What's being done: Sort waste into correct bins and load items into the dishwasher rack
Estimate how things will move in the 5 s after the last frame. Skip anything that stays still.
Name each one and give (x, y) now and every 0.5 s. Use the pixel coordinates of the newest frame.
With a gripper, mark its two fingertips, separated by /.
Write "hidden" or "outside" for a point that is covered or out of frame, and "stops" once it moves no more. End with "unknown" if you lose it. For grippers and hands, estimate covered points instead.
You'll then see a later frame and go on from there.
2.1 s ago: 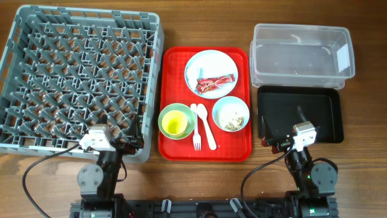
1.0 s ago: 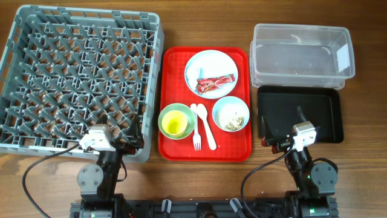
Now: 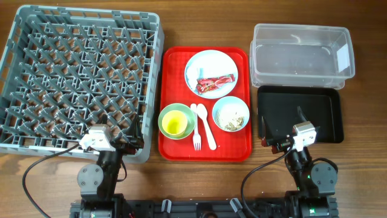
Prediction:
crumpled white napkin: (193, 75) (193, 75) (193, 75) (193, 75) (193, 75) (193, 75) (193, 75) (193, 75) hidden hidden (285, 59)
robot's left gripper: (106, 115)/(136, 116) (106, 115)/(136, 116) (106, 115)/(136, 116) (107, 116)/(137, 116) (104, 115)/(134, 111) (103, 113)/(134, 108) stops
robot's right gripper: (263, 116)/(296, 107) (263, 116)/(296, 107) (263, 116)/(296, 107) (263, 118)/(293, 111) (266, 108)/(297, 103) (260, 86)/(289, 83) (215, 59)/(245, 47) (185, 72)/(205, 66) (192, 76)/(198, 75) (251, 36)/(253, 36) (277, 33)/(298, 47)

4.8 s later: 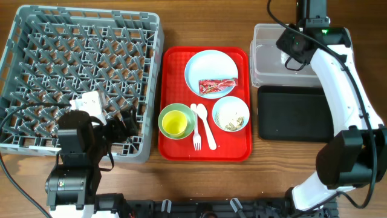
crumpled white napkin: (285, 59) hidden hidden hidden hidden (277, 68) (277, 68) hidden (277, 68) (277, 68) hidden
red wrapper: (218, 85) (218, 85) (215, 85) (210, 83) (209, 82) (207, 82) (207, 79) (221, 52) (299, 58) (301, 67) (301, 67)
robot's right gripper: (285, 42)/(297, 49) (225, 55)/(249, 53) (220, 84)/(243, 81) (232, 85)/(233, 85) (221, 88)/(231, 77) (211, 88)/(221, 74) (214, 88)/(217, 84) (232, 54)/(232, 54) (301, 55)/(301, 55) (288, 43)/(302, 61) (234, 93)/(259, 94)

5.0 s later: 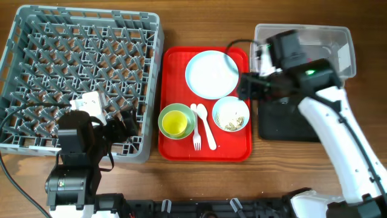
light blue bowl: (230, 114) (230, 114) (235, 117) (259, 112) (279, 108) (285, 101) (291, 93) (292, 87) (271, 88) hidden (215, 77)
rice and food scraps: (231, 119) hidden (236, 123) (263, 119) (286, 117) (288, 116) (291, 114) stops
robot's right gripper: (238, 91)/(263, 93) (206, 122)/(221, 118) (216, 121)/(217, 121) (257, 90)/(257, 90) (277, 97)/(277, 97) (290, 85)/(290, 85) (303, 78)/(303, 78) (304, 76)/(304, 76) (271, 89)/(272, 89) (207, 77)/(207, 77) (203, 93)/(210, 89)

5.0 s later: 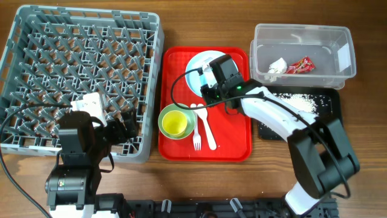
yellow cup: (174, 122) (174, 122) (182, 119) (194, 89) (185, 97) (184, 99) (183, 101) (184, 100) (144, 97) (102, 112) (106, 115)
robot's left gripper: (103, 115)/(134, 110) (103, 115)/(134, 110) (103, 115)/(134, 110) (150, 92)/(169, 103) (170, 90)/(173, 111) (185, 95)/(186, 117) (185, 97)/(186, 114) (185, 98)/(186, 108) (133, 104)/(144, 102) (95, 120)/(110, 114) (92, 128)/(121, 116)
robot's right gripper: (203, 93)/(210, 89) (186, 118)/(193, 115) (190, 124)/(191, 123) (204, 92)/(204, 92) (197, 97)/(197, 97) (195, 100)/(195, 99) (193, 102)/(193, 102) (194, 103)/(194, 103) (243, 90)/(248, 91) (247, 93)/(254, 94) (241, 94)/(262, 96)

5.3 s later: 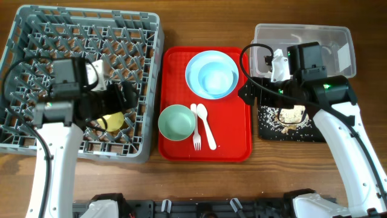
light blue bowl: (215, 78) (215, 78) (215, 78) (215, 78) (215, 78) (215, 78) (215, 78) (215, 78) (211, 77) (163, 53) (121, 44)
green bowl: (177, 122) (177, 122) hidden (128, 60) (122, 67) (115, 76) stops
robot's left gripper: (109, 103)/(137, 94) (176, 116)/(203, 125) (193, 125)/(193, 125) (150, 66)/(150, 66) (123, 59)/(123, 59) (90, 88)/(90, 71) (127, 51)/(154, 50) (211, 73)/(233, 84) (213, 83)/(213, 83) (156, 32)/(156, 32) (127, 42)/(127, 40)
robot's right gripper: (239, 93)/(263, 96) (260, 100)/(290, 110) (261, 100)/(292, 111) (262, 100)/(292, 111) (262, 101)/(292, 112) (262, 101)/(293, 112) (278, 100)/(308, 115) (279, 103)/(309, 117) stops

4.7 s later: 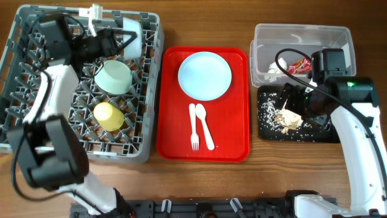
light blue bowl: (132, 38) (113, 47) (111, 52) (113, 56) (116, 59) stops
white plastic fork: (193, 127) (193, 127) (192, 127) (190, 127) (188, 127) (186, 127) (185, 127) (184, 127) hidden hidden (146, 100)
robot's left gripper: (136, 35)/(136, 35) (103, 45)/(103, 36) (81, 45)/(83, 30) (169, 92)/(198, 93) (175, 141)/(197, 140) (178, 143)/(198, 140) (182, 141)/(190, 139) (181, 138)/(186, 137) (141, 104)/(146, 103) (127, 99)/(144, 98) (190, 116)/(210, 115)

